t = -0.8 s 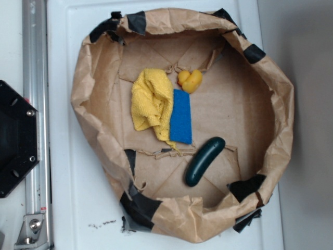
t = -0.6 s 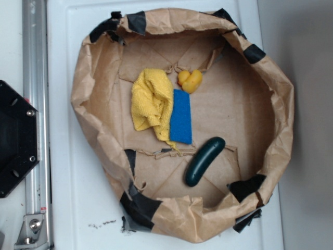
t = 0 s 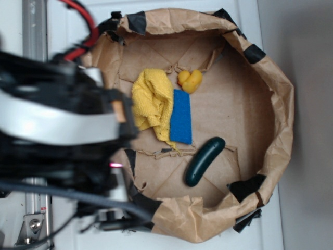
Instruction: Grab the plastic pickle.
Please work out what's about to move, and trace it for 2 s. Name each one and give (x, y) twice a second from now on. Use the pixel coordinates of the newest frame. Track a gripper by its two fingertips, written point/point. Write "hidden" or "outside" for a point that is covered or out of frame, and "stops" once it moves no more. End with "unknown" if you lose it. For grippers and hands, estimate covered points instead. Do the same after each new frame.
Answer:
black robot gripper: (117, 99)/(117, 152) (186, 98)/(187, 146) (199, 119)/(204, 161) (203, 136)/(210, 167) (200, 149)/(209, 167)

